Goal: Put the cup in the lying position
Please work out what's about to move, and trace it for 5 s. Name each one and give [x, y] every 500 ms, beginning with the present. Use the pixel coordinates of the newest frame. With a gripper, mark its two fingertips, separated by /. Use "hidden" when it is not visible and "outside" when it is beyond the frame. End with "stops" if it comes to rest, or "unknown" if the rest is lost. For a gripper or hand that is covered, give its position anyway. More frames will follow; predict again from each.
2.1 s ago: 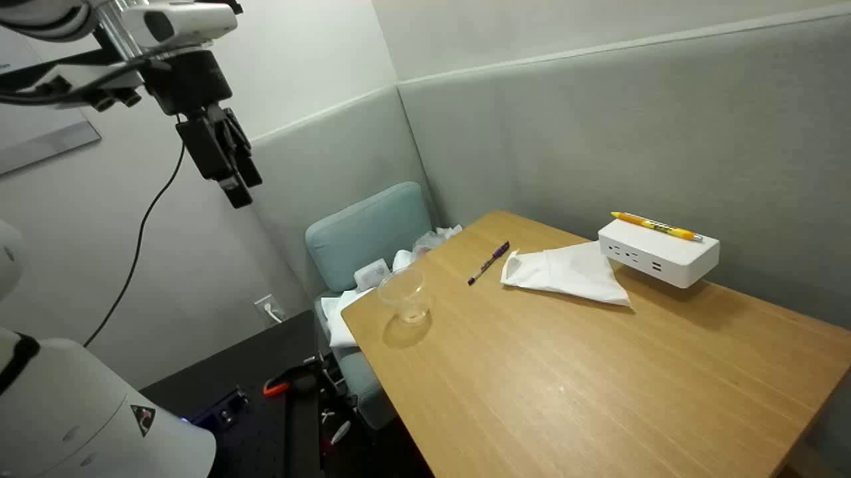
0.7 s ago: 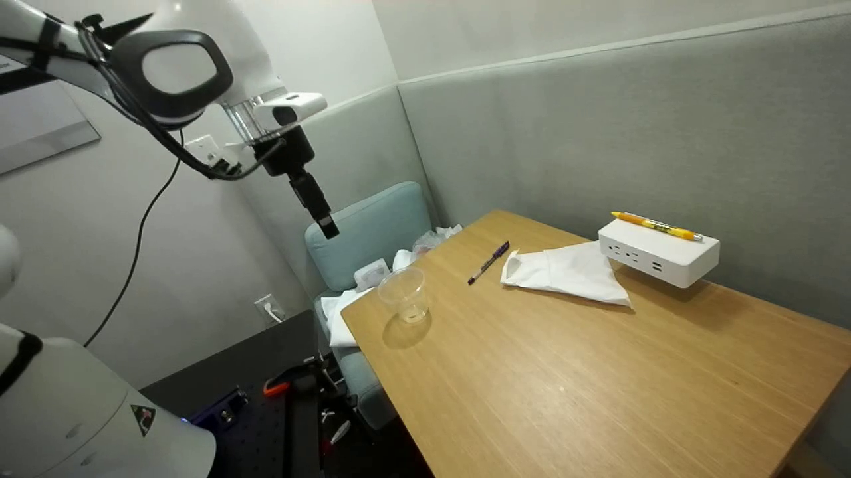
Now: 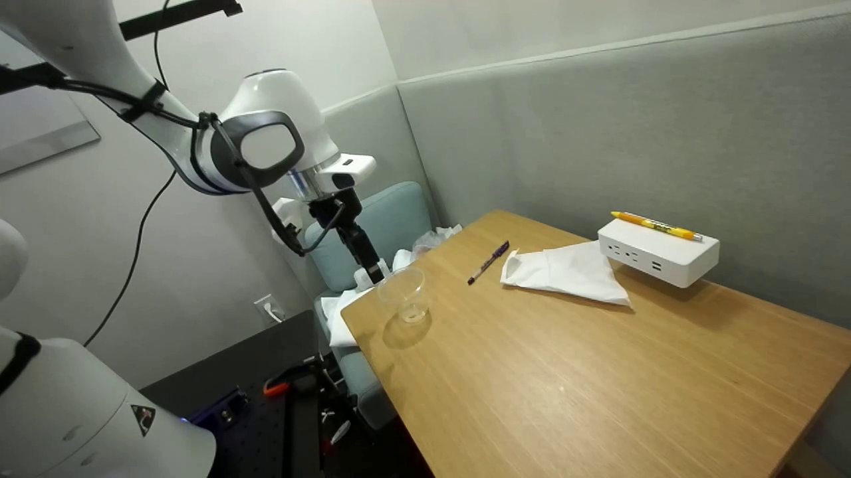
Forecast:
clear plastic cup: [406, 296] [406, 296] [406, 296] [406, 295] [404, 287] [403, 277] [418, 251] [432, 243] [444, 270] [452, 285] [457, 292]
gripper: [379, 278]/[363, 261] [397, 271]/[382, 252] [405, 271]/[392, 252] [407, 283]/[398, 269] [408, 283]/[406, 280] [403, 272]/[402, 271] [420, 248]/[419, 247] [432, 241]/[431, 240] [436, 261]/[435, 259] [449, 277]/[449, 276] [446, 276]/[446, 274]

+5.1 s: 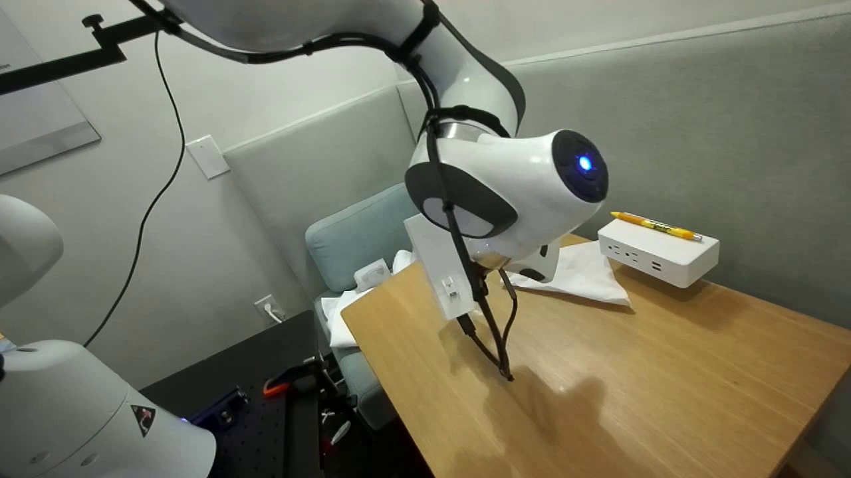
clear plastic cup: [459, 293] [465, 298] [467, 305] [466, 312] [457, 318] [437, 331] [417, 345] [393, 352] [365, 353] [336, 353] [335, 352]
gripper: [446, 277]/[445, 276] [452, 277]/[451, 276] [457, 286]/[456, 284] [462, 297]/[456, 286] [476, 310]/[456, 273] [485, 311]/[459, 267] [485, 309]/[454, 265] [482, 306]/[446, 268] [473, 298]/[436, 265] stops

